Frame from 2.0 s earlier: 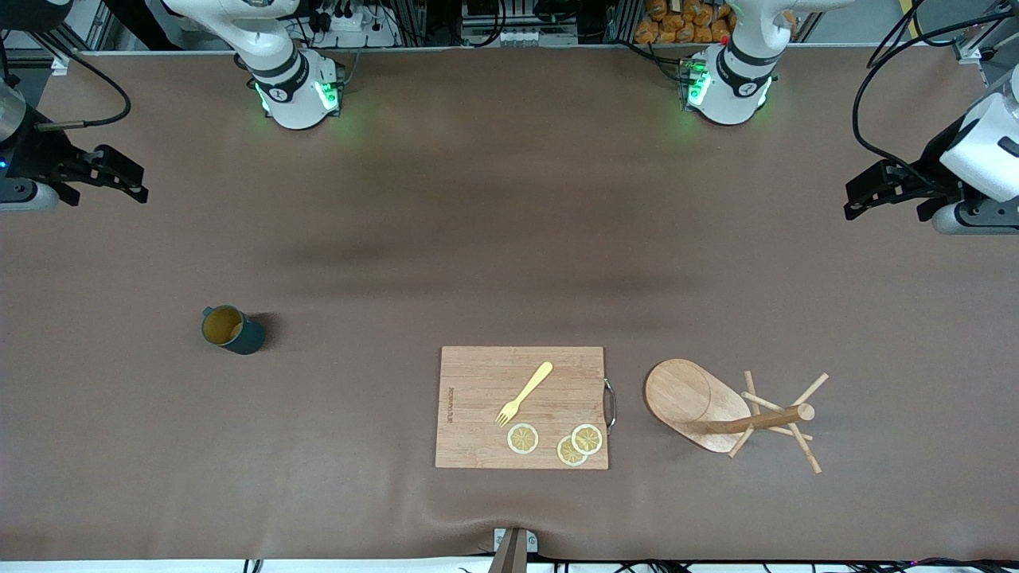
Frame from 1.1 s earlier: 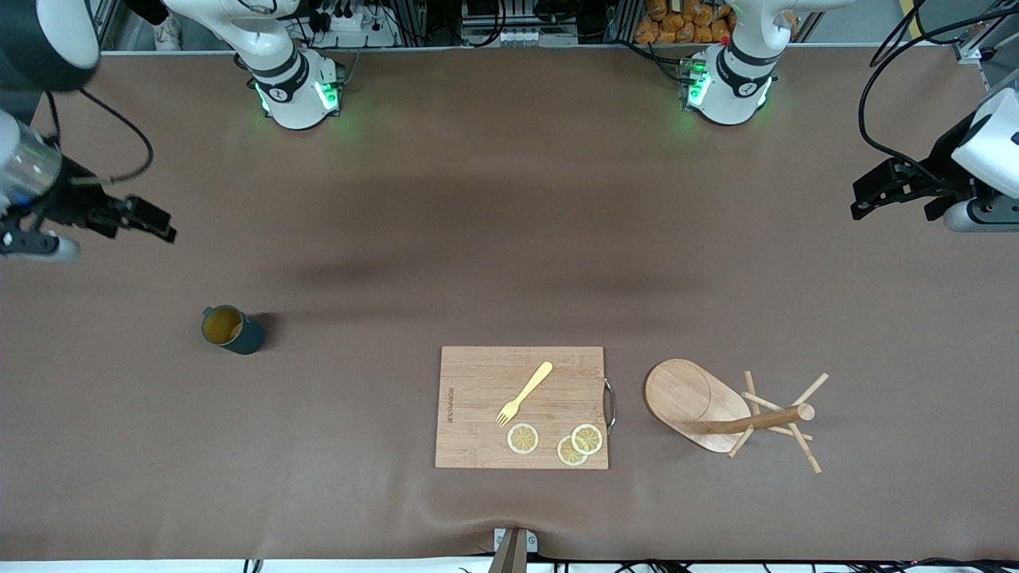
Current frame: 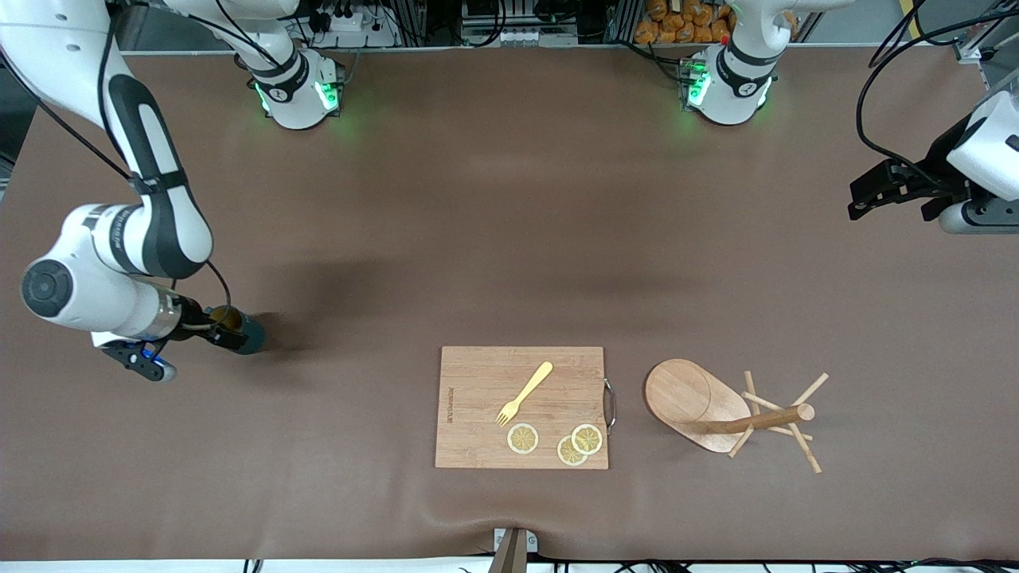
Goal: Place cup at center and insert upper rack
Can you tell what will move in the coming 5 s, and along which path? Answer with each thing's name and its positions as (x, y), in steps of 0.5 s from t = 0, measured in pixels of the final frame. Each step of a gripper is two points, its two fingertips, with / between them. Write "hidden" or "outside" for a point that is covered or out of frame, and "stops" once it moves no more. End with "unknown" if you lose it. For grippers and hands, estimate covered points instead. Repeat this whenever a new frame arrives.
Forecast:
dark teal mug: (232, 329) (232, 329) (232, 331) (258, 327) (337, 303) (409, 274) hidden hidden hidden hidden (502, 228)
robot's left gripper: (853, 215)/(920, 215) (853, 215)/(920, 215) (854, 214)/(921, 215) (853, 214)/(921, 214) (841, 211)/(909, 213) (851, 215)/(918, 215) (859, 217)/(927, 216) (869, 222)/(936, 221) (879, 221)/(947, 223) (872, 220)/(939, 223) (859, 219)/(927, 222)
robot's right gripper: (204, 319)/(239, 338) (225, 327)/(254, 348) (230, 338)/(233, 340) (248, 337)/(250, 338) (338, 317)/(339, 319) (447, 264)/(448, 265) (491, 230)/(493, 232) (509, 232)/(511, 233) (512, 234)/(514, 236) (504, 228)/(522, 243) (470, 228)/(508, 252)

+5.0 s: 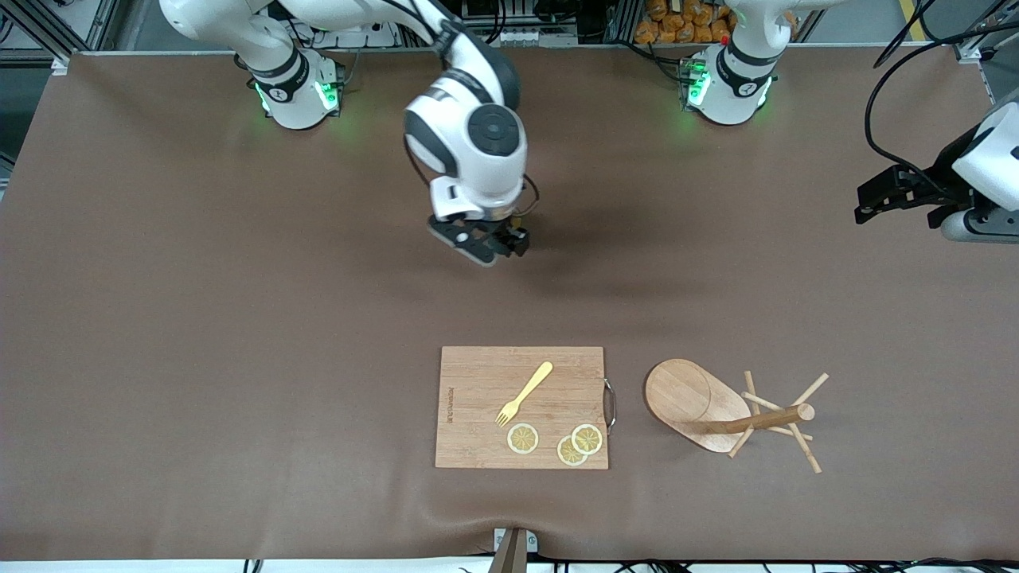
robot's left gripper: (859, 219)/(926, 222) (835, 219)/(901, 218) (774, 216)/(836, 204) (664, 215)/(718, 191) (577, 216)/(623, 185) (523, 212)/(565, 180) (481, 220)/(518, 189) (448, 205)/(479, 175) (447, 201)/(479, 175) (449, 208)/(482, 184) (463, 213)/(492, 188)
robot's right gripper: (467, 229)/(505, 253) (378, 238)/(427, 254) (243, 228)/(299, 237) (122, 200)/(179, 208) (85, 194)/(148, 201) (92, 190)/(156, 196) (95, 183)/(158, 189) (108, 184)/(172, 187) stops

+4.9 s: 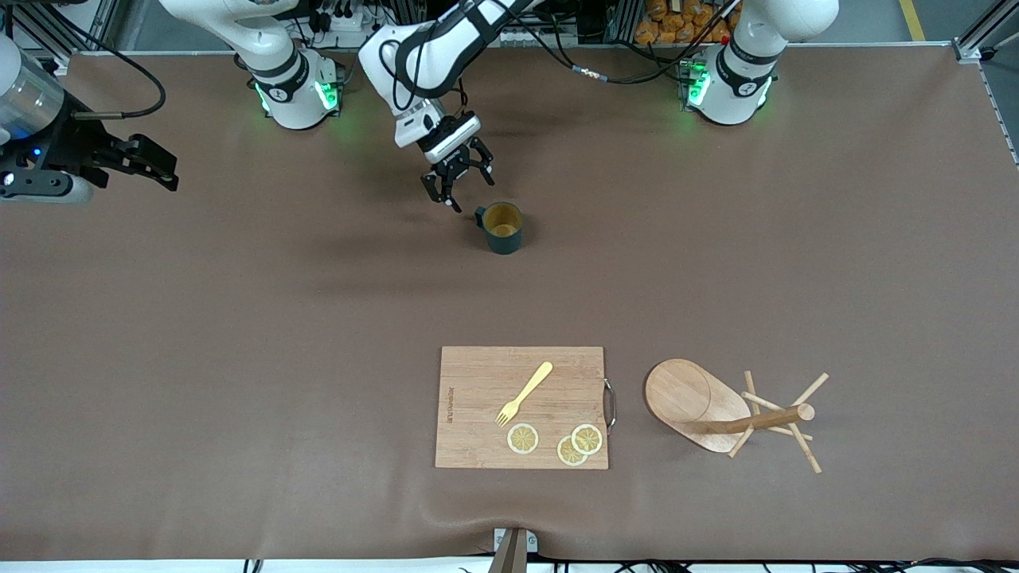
robot's left gripper: (460, 209)/(490, 184) (467, 217)/(494, 192) (464, 223)/(490, 199) (462, 226)/(484, 205) (470, 227)/(488, 207) (472, 226)/(488, 208) (475, 226)/(490, 207) (478, 224)/(490, 210) (478, 219)/(483, 213) (462, 212)/(468, 206) (466, 230)/(472, 223)

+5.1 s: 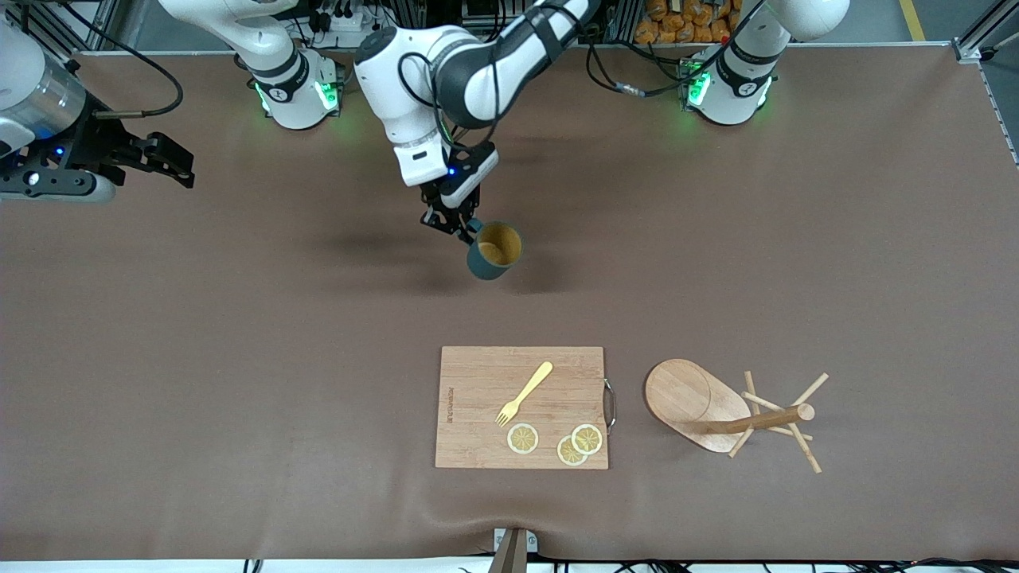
dark teal mug: (494, 250) (486, 288) (542, 343) (597, 365) (646, 374) (677, 381) (698, 390) (717, 400) (723, 402) (726, 403) (732, 401)
robot's left gripper: (464, 238)/(470, 230) (452, 273)/(458, 265) (512, 333)/(517, 323) (569, 345)/(574, 334) (629, 358)/(633, 346) (671, 362)/(672, 349) (690, 372)/(691, 359) (723, 384)/(722, 371) (731, 390)/(729, 377) (737, 390)/(736, 378) (747, 388)/(745, 376)
robot's right gripper: (126, 179)/(189, 181) (127, 181)/(191, 182) (106, 164)/(171, 166) (92, 159)/(157, 163) (100, 165)/(161, 169) (109, 166)/(170, 169) (113, 166)/(174, 168) (115, 165)/(175, 167) (121, 165)/(181, 168) stops

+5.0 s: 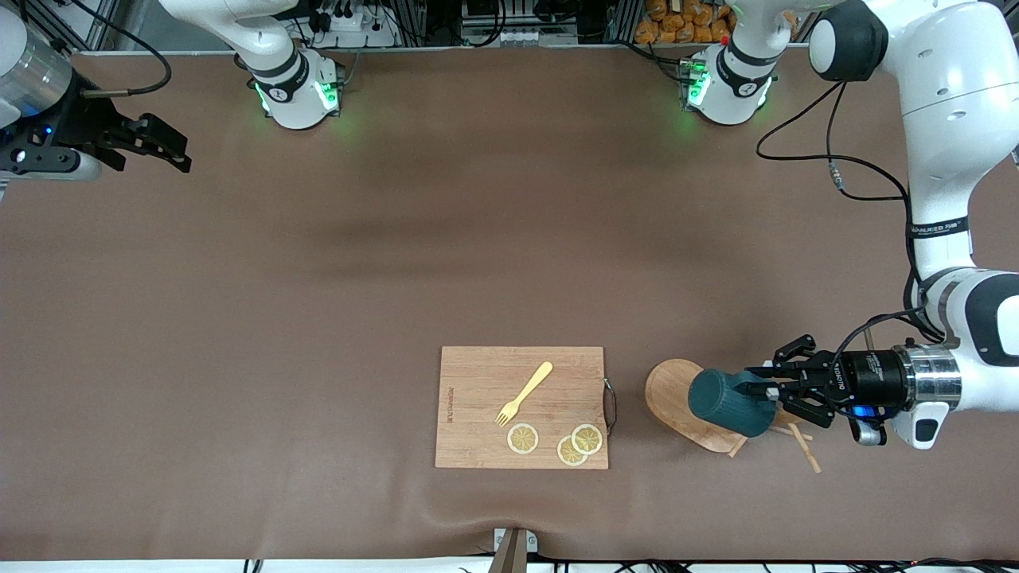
robot's left gripper: (747, 388)/(745, 375) (758, 388)/(755, 376) (758, 386)/(756, 374) (762, 387)/(759, 375) (762, 388)/(759, 376) (765, 395)/(758, 372) (788, 414)/(770, 360) (813, 413)/(791, 359) (826, 385)/(810, 334) (827, 342)/(827, 298) (822, 289)/(848, 257)

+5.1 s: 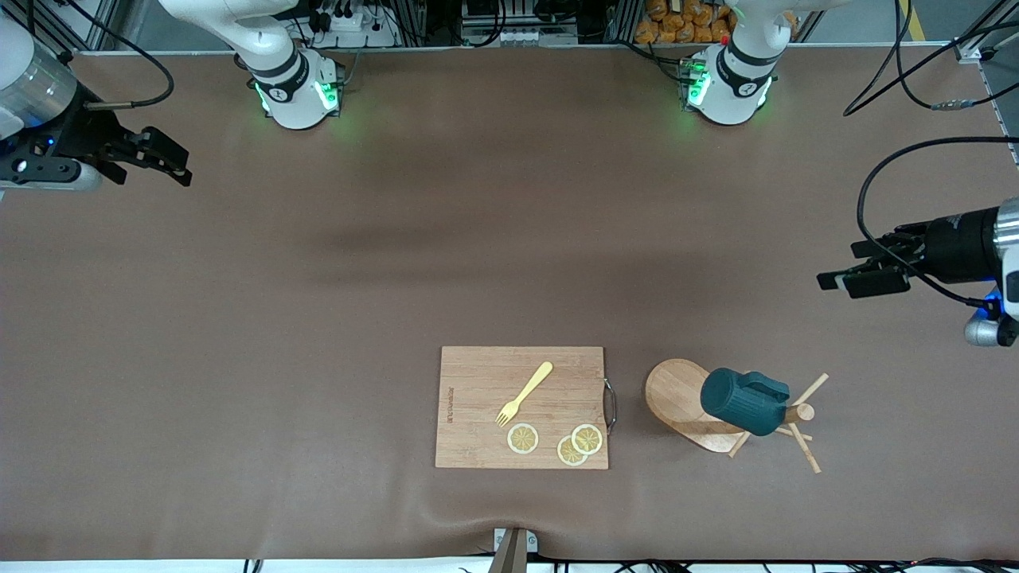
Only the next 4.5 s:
robot's left gripper: (821, 281)/(851, 252) (818, 250)/(864, 229) (825, 228)/(880, 217) (841, 209)/(905, 203) (861, 203)/(929, 197) (858, 206)/(925, 200) (855, 200)/(923, 196) (858, 191)/(926, 186) (863, 184)/(932, 179) (865, 184)/(935, 179)
robot's right gripper: (126, 179)/(186, 181) (112, 179)/(174, 182) (96, 181)/(158, 185) (74, 205)/(136, 213) (98, 210)/(161, 214) (120, 198)/(184, 200) (117, 194)/(180, 196) (113, 194)/(177, 196) (105, 194)/(169, 198) (95, 197)/(158, 202)

